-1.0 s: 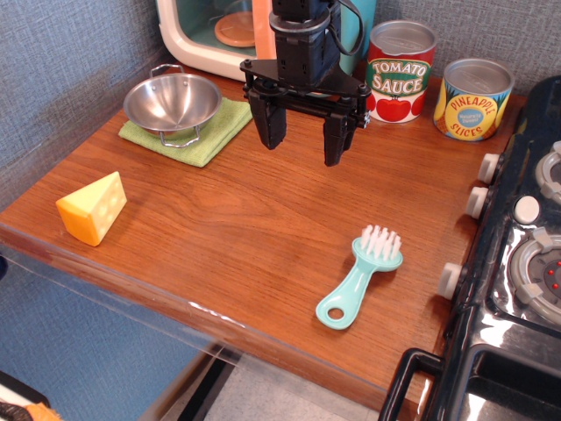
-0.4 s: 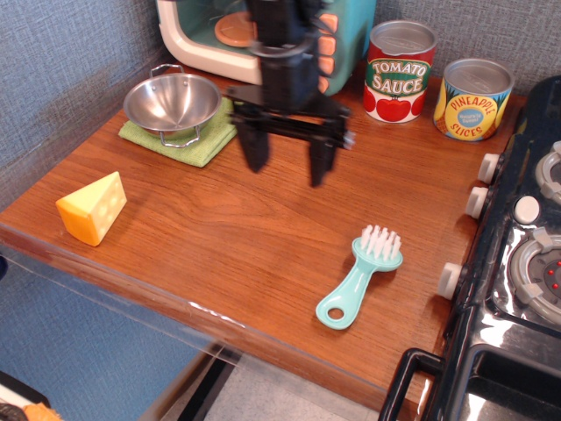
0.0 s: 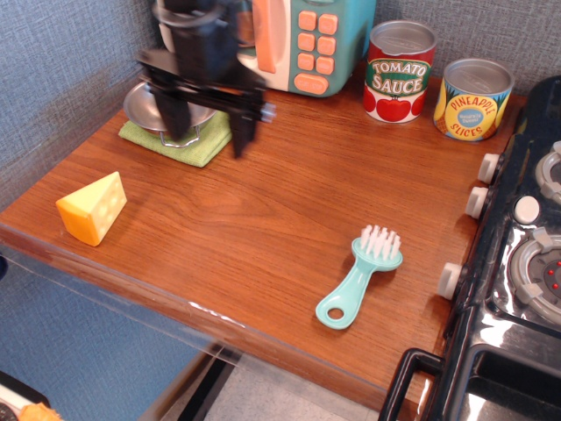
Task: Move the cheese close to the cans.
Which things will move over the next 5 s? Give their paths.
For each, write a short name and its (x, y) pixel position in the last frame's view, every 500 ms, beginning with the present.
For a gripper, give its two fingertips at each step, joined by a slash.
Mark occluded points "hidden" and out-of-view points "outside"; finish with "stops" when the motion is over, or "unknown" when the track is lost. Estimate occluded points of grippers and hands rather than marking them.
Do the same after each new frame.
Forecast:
yellow cheese wedge: (93, 209) (93, 209) (93, 209) (93, 209) (92, 207) (92, 204) (112, 182) (268, 171) (357, 166) (360, 165) (354, 164)
black robot gripper: (178, 139)/(238, 157) (105, 139)/(159, 159) (75, 161)/(127, 180) (54, 192)/(109, 209) (59, 198)/(109, 215) (70, 198)/(113, 214) (100, 180)/(140, 193) (253, 172)/(291, 178) (340, 168)/(380, 174) (338, 167)/(382, 173) (324, 145)/(380, 149)

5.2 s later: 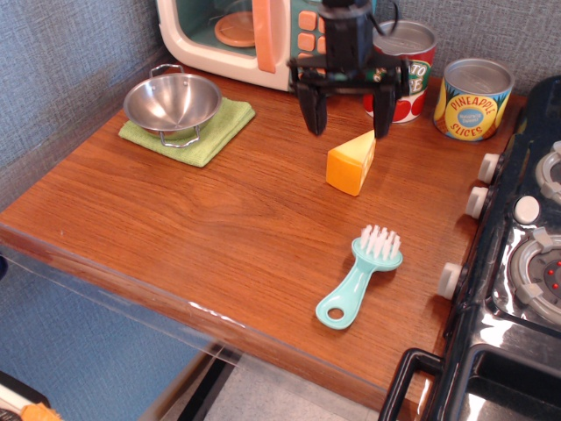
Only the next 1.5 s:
black robot gripper: (317, 134)/(380, 137) (289, 118)/(353, 127) (265, 135)/(328, 153) (246, 149)/(308, 174)

